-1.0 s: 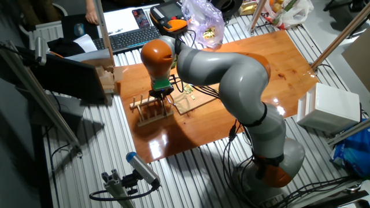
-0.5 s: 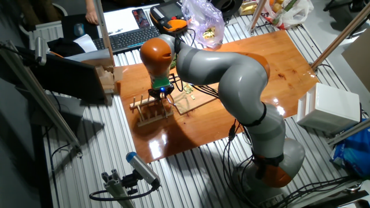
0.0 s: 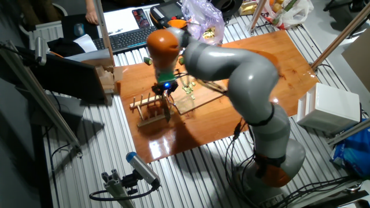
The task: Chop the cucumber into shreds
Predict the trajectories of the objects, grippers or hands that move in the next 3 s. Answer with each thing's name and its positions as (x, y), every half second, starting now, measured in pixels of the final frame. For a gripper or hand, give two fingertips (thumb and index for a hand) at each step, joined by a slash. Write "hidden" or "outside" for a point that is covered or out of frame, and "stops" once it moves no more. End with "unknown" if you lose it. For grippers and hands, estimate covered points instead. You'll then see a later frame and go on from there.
kitchen knife: (166, 106) (177, 100) (185, 95) stops
human hand: (98, 21)/(96, 25) (112, 19)/(108, 25) (127, 19)/(124, 27) (149, 26)/(149, 32) (136, 34)/(133, 39) (146, 28)/(144, 35) (150, 25)/(149, 31)
gripper: (161, 97)/(166, 96) (172, 91)/(173, 91) (183, 85)/(183, 85) (186, 85)/(186, 85) stops

